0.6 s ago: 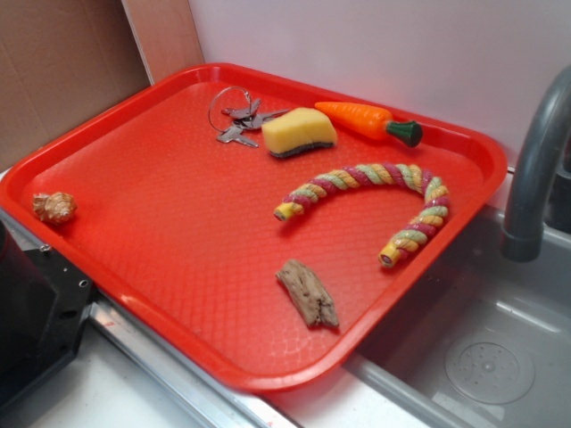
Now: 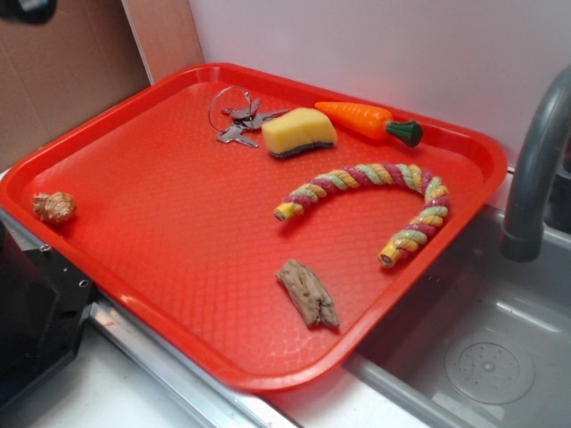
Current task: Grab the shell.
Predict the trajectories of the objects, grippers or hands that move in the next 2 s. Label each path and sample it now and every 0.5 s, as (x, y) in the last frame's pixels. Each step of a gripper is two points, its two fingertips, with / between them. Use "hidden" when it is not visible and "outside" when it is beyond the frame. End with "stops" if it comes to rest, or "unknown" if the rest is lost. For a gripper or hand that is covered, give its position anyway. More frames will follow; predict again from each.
brown spiral seashell: (54, 207) (57, 207) (70, 208) (83, 209) (95, 199)
robot's right gripper: outside/(43, 31) (27, 159)/(95, 151) (52, 204)/(117, 194) (82, 219)/(144, 213) (118, 225)/(155, 225)

